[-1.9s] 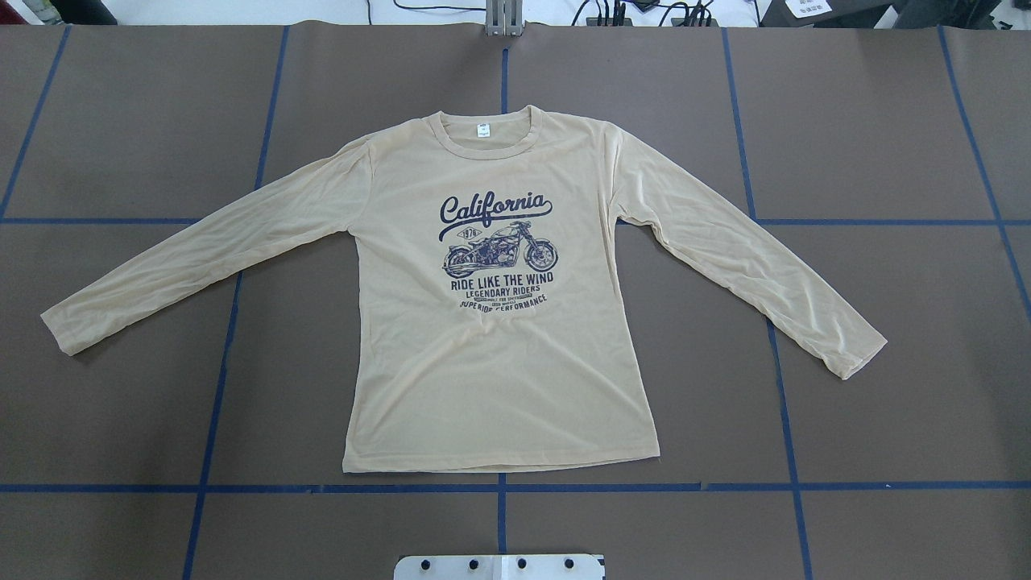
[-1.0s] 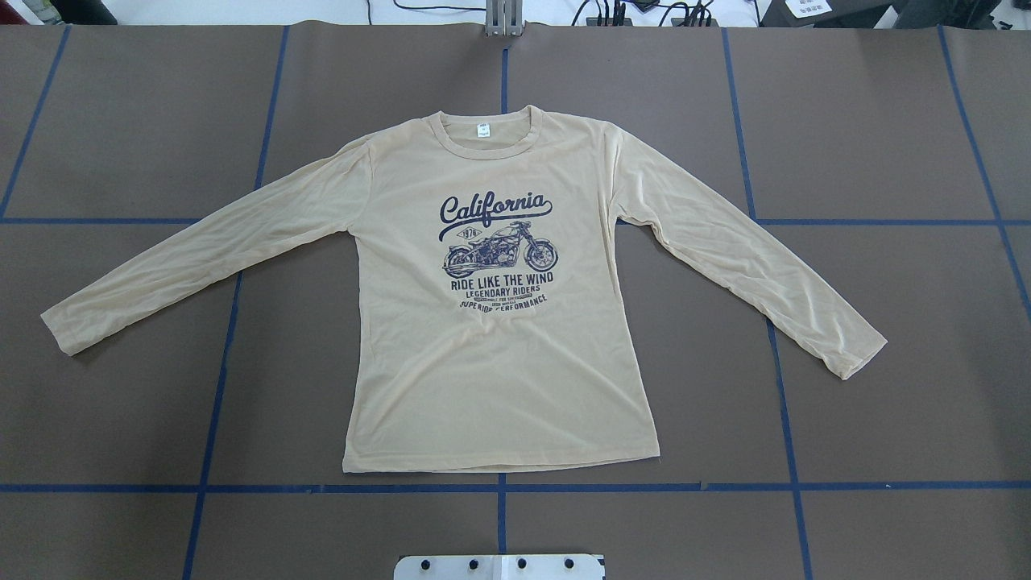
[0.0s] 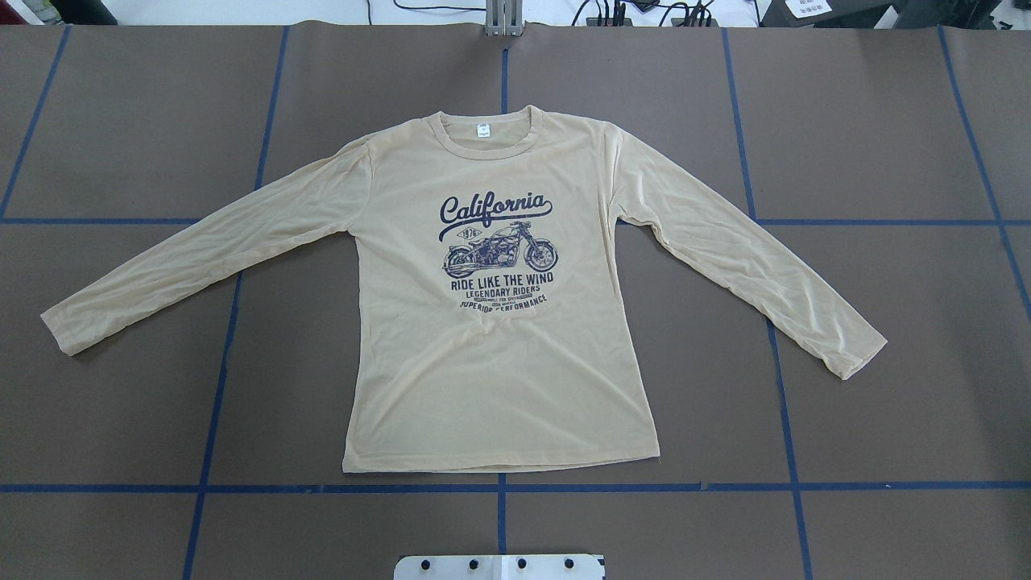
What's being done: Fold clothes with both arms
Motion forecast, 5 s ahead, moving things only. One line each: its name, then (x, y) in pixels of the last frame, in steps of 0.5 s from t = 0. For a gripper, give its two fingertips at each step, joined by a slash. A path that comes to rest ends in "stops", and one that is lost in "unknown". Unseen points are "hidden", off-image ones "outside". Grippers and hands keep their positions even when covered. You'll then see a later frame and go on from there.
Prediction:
robot's right gripper: outside outside (954, 218)/(1010, 216) (877, 266)/(932, 270) (854, 312)/(907, 312) (862, 328)/(897, 326) (867, 333)/(898, 332) (867, 338)/(892, 337) (876, 338)/(878, 338) (868, 328)/(869, 328) (830, 263)/(830, 263)

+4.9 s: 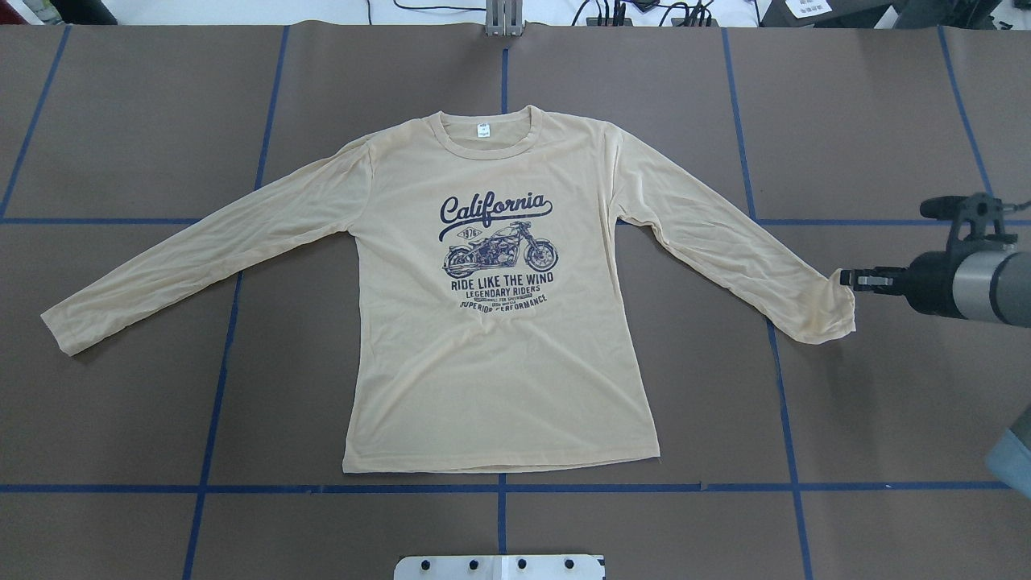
cream long-sleeve shirt: (485, 284) (476, 284) (467, 285) (458, 285) stops
robot's left gripper: outside outside outside outside outside outside outside outside outside outside outside/(35, 201)
robot's right gripper: (842, 277)/(843, 277) (748, 191)/(749, 191) (629, 129)/(630, 129) (488, 104)/(488, 104) (370, 128)/(371, 128) (336, 160)/(336, 160) (306, 151)/(319, 152) (266, 119)/(324, 131) (324, 60)/(395, 74) (484, 68)/(553, 71) (699, 138)/(766, 126)

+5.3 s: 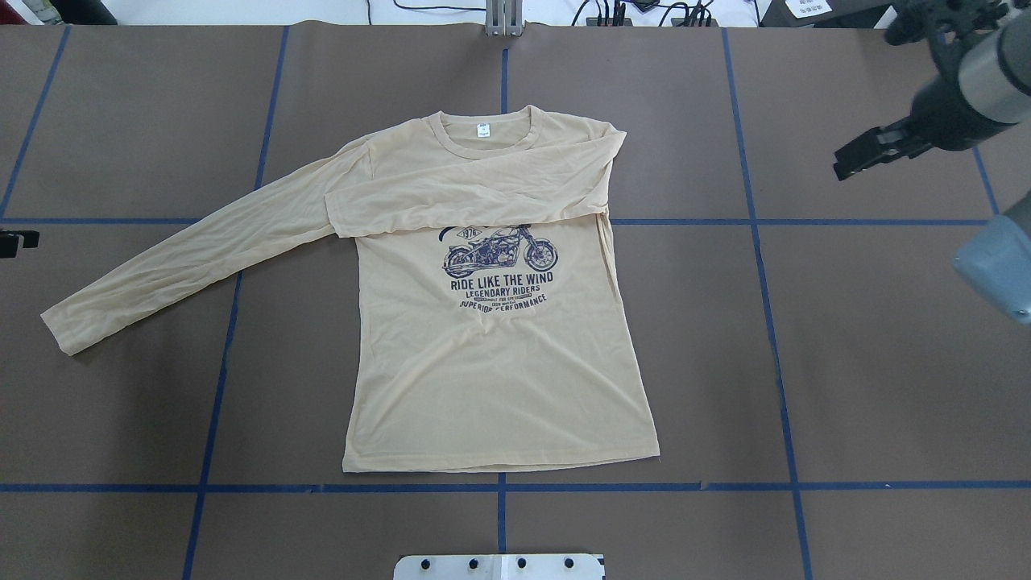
robot's left gripper: outside/(36, 240) (11, 259)/(59, 277) (35, 281)/(68, 294) (32, 291)/(63, 303) (25, 301)/(54, 309) (29, 302)/(54, 308) (30, 306)/(54, 312) (37, 312)/(61, 317) (44, 314)/(58, 318) (48, 315)/(55, 317) (64, 320)/(64, 320)
robot's right gripper: (845, 174)/(910, 153) (963, 200)/(1023, 176) (970, 202)/(1029, 177) stops

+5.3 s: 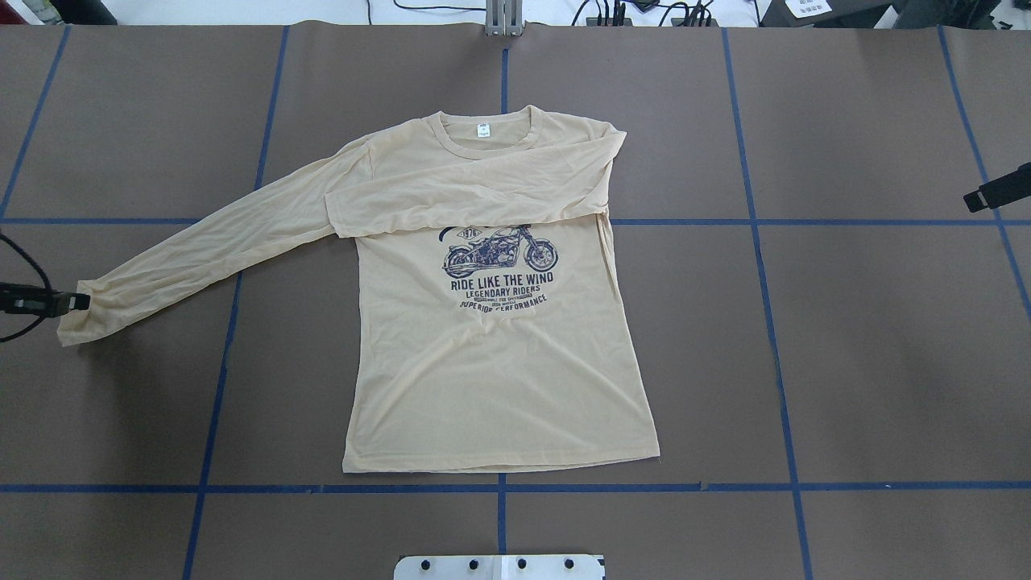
cream long-sleeve shirt: (453, 287) (461, 285) (475, 286) (486, 290) stops
robot's left gripper: (88, 299)/(89, 299) (183, 202)/(183, 203) (285, 128)/(285, 128) (419, 112)/(419, 112) (528, 114)/(528, 114) (585, 140)/(585, 140) (611, 144)/(612, 144) (590, 152)/(639, 138) (543, 176)/(606, 164) (404, 231)/(467, 233) (311, 285)/(372, 294)
robot's right gripper: (971, 203)/outside (971, 204)/outside (971, 204)/outside (971, 204)/outside (971, 205)/outside (971, 205)/outside (970, 205)/(1029, 183) (968, 203)/(1029, 181) (946, 188)/(1009, 174) (872, 207)/(935, 202) (751, 282)/(818, 283)

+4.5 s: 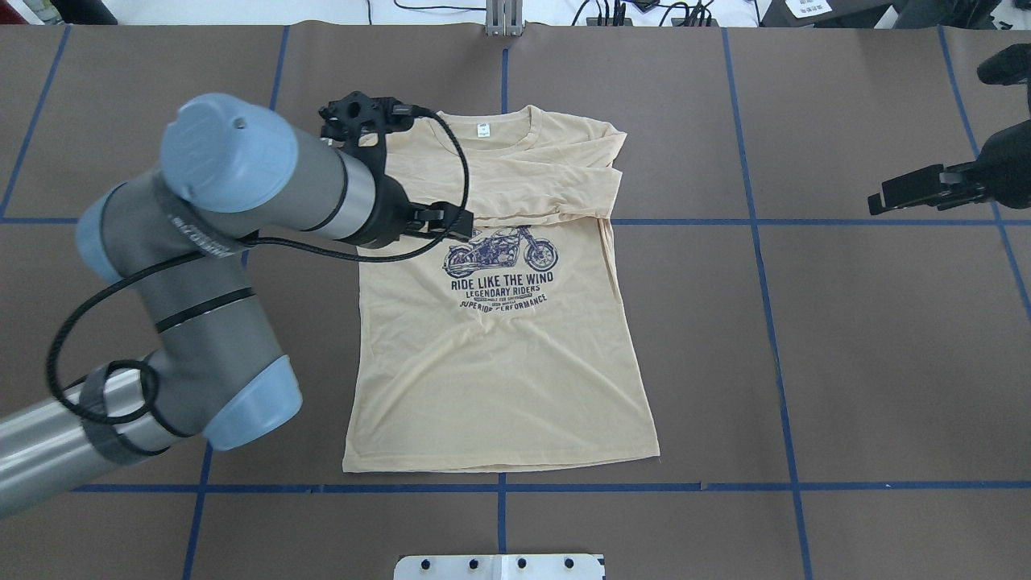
robot's left gripper: (399, 233)/(462, 235) (310, 287)/(371, 296) (301, 360)/(360, 365) (321, 417)/(372, 414) (336, 445)/(372, 442) (339, 457)/(371, 455) (339, 462)/(369, 460) (355, 466)/(362, 466) (358, 467)/(359, 466) stops
robot's right gripper: (869, 208)/(932, 204) (748, 285)/(815, 286) (683, 366)/(750, 372) (673, 389)/(740, 400) (670, 392)/(737, 404) (668, 395)/(735, 407) (666, 399)/(733, 410) (666, 399)/(733, 410) (663, 403)/(729, 413) (630, 419)/(693, 430) (628, 436)/(686, 444)

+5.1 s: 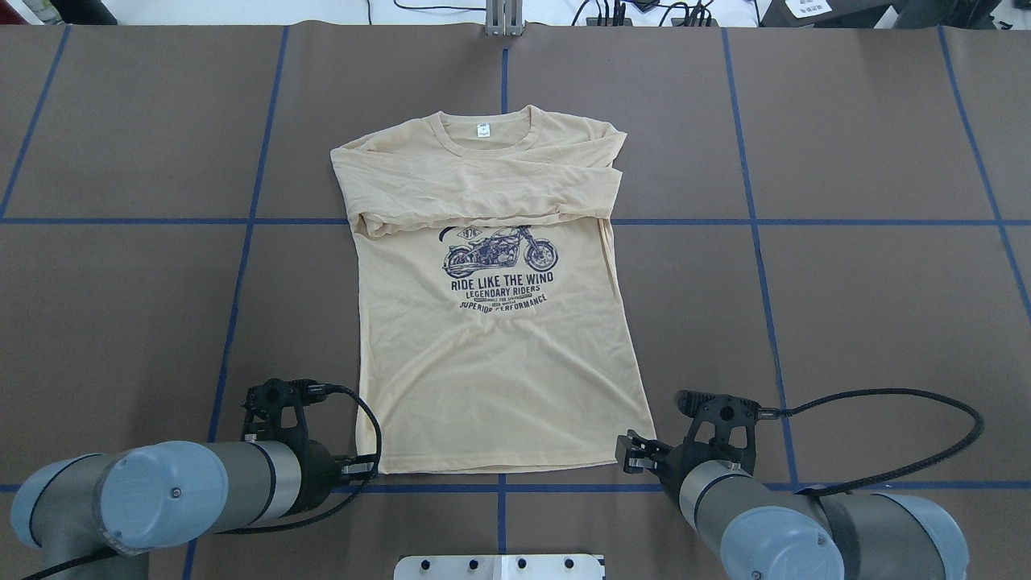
cream long-sleeve shirt: (491, 293) (491, 293) (491, 293) (491, 293) (491, 293) (491, 293) (491, 296) (493, 334) (501, 411) (501, 404) (500, 356)
robot's left gripper: (364, 465)/(366, 465) (365, 466)/(367, 465) (365, 466)/(367, 465) (366, 466)/(367, 466) (366, 466)/(367, 466) (367, 466)/(369, 466) (370, 466)/(371, 466) (356, 486)/(358, 486) outside (349, 527)/(351, 527) (353, 383)/(355, 383)
robot's right gripper: (629, 437)/(685, 444) (638, 441)/(677, 445) (640, 443)/(675, 446) (641, 446)/(674, 448) (636, 447)/(661, 449) (644, 447)/(650, 448) (643, 436)/(644, 436) (666, 464)/(667, 464) (693, 575)/(695, 575) (670, 476)/(672, 477) (642, 348)/(643, 348)

